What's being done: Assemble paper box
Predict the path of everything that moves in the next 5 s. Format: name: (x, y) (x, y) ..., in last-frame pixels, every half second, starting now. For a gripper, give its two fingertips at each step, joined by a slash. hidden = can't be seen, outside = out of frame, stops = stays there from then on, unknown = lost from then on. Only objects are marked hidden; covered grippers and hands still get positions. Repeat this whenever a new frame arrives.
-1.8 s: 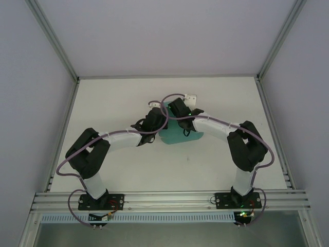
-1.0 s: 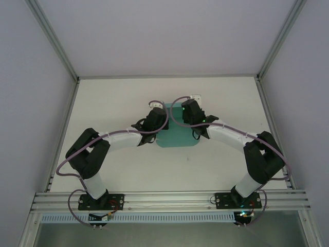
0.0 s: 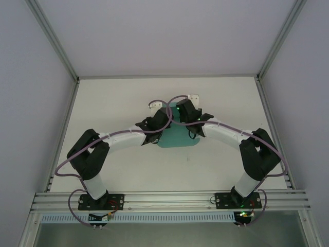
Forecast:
teal paper box: (178, 125) (178, 124) (177, 122) (166, 135) (162, 142) (163, 144) (166, 142) (166, 142) (166, 141) (168, 138) (168, 133)
robot's left gripper: (159, 114)/(160, 114) (160, 114)/(161, 114) (161, 112)/(162, 112) (164, 119)/(165, 119) (166, 126)/(166, 127) (162, 131)/(162, 134) (165, 127)/(165, 136) (165, 122)/(166, 131) (166, 127)/(166, 132) (165, 128)/(165, 129) (166, 119)/(166, 120)
robot's right gripper: (192, 108)/(193, 108) (192, 109)/(193, 109) (177, 107)/(193, 108) (199, 105)/(218, 107) (211, 116)/(231, 120) (212, 118)/(232, 122) (212, 119)/(231, 123) (211, 121)/(230, 124) (211, 121)/(230, 125) stops

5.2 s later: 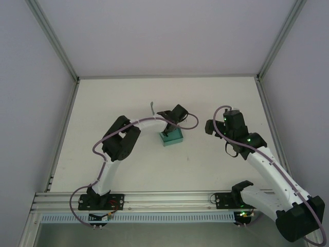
teal paper box: (168, 130) (171, 133) (171, 133) (171, 133) (161, 122) (169, 126) (171, 127) (172, 127) (172, 127) (172, 125) (172, 121)
robot's left gripper: (167, 119)/(167, 120) (170, 112)/(172, 122) (133, 84)/(152, 93) (108, 122)/(127, 119) (109, 122)/(128, 119) (108, 119)/(128, 116) (130, 117)/(147, 122) (151, 110)/(160, 120) (155, 117)/(157, 118) (156, 117)/(156, 117) (158, 110)/(158, 110)
robot's right gripper: (212, 123)/(231, 127) (211, 123)/(230, 127) (185, 119)/(199, 111) (170, 125)/(175, 115) (174, 123)/(175, 122) (184, 133)/(185, 132) (180, 132)/(198, 131) (181, 116)/(196, 107) (185, 117)/(190, 113) (191, 117)/(194, 115) (192, 111)/(192, 111)

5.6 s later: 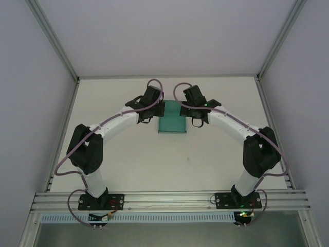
teal paper box: (172, 116) (172, 119) (172, 123) stops
robot's left gripper: (160, 106)/(160, 106) (160, 109)/(160, 109) (160, 115)/(160, 115) (160, 129)/(161, 129) (160, 129)/(160, 129) (161, 130)/(161, 130) (153, 134)/(164, 138) (150, 120)/(166, 120) (161, 122)/(166, 121) (161, 121)/(163, 121) (161, 121)/(162, 121)
robot's right gripper: (187, 107)/(187, 107) (186, 111)/(186, 111) (186, 118)/(186, 118) (188, 130)/(188, 130) (183, 131)/(195, 131) (182, 111)/(196, 112) (180, 123)/(192, 124) (179, 123)/(189, 124) (179, 123)/(190, 124) (182, 124)/(195, 128) (181, 121)/(191, 127)

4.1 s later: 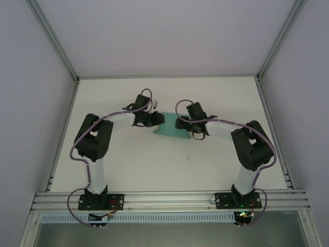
teal paper box: (173, 125) (173, 124) (173, 123) (172, 122) (178, 121) (186, 120) (189, 123) (190, 125) (186, 128) (175, 136) (175, 136)
robot's left gripper: (161, 121)/(165, 121) (161, 121)/(162, 121) (161, 121)/(161, 121) (160, 121)/(161, 120) (152, 105)/(166, 110) (176, 117)/(184, 136) (172, 118)/(177, 134) (175, 124)/(177, 132) (171, 124)/(172, 132) (163, 136)/(165, 142) (164, 136)/(165, 142)
robot's right gripper: (179, 123)/(191, 125) (182, 123)/(195, 128) (181, 120)/(190, 127) (179, 118)/(183, 121) (182, 113)/(186, 117) (191, 115)/(195, 121) (196, 119)/(199, 125) (196, 122)/(200, 130) (205, 114)/(218, 126) (202, 116)/(214, 117) (189, 124)/(196, 121)

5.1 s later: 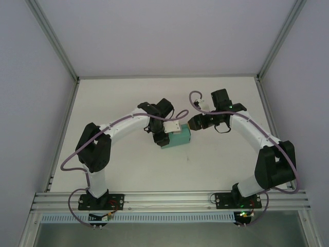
robot's right gripper: (189, 124)/(195, 121) (190, 126)/(193, 124) (191, 126)/(191, 126) (189, 127)/(189, 127) (187, 125)/(187, 125) (189, 127)/(189, 127) (188, 127)/(188, 127) (189, 126)/(189, 126) (188, 126)/(188, 126) (189, 131)/(189, 131) (187, 130)/(187, 130)

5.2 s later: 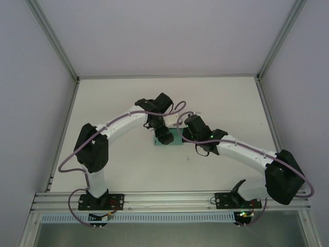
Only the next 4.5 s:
robot's left gripper: (165, 126)/(170, 140) (151, 119)/(159, 129) (150, 125)/(155, 129) (155, 127)/(155, 127) (154, 129)/(154, 129) (155, 129)/(155, 129) (155, 131)/(155, 131) stops
robot's right gripper: (188, 130)/(188, 130) (188, 130)/(188, 130) (187, 131)/(187, 131) (187, 132)/(187, 132) (186, 132)/(186, 132) (186, 132)/(186, 132) (186, 132)/(186, 132) (186, 133)/(186, 133) (180, 134)/(190, 134) (185, 123)/(195, 125)

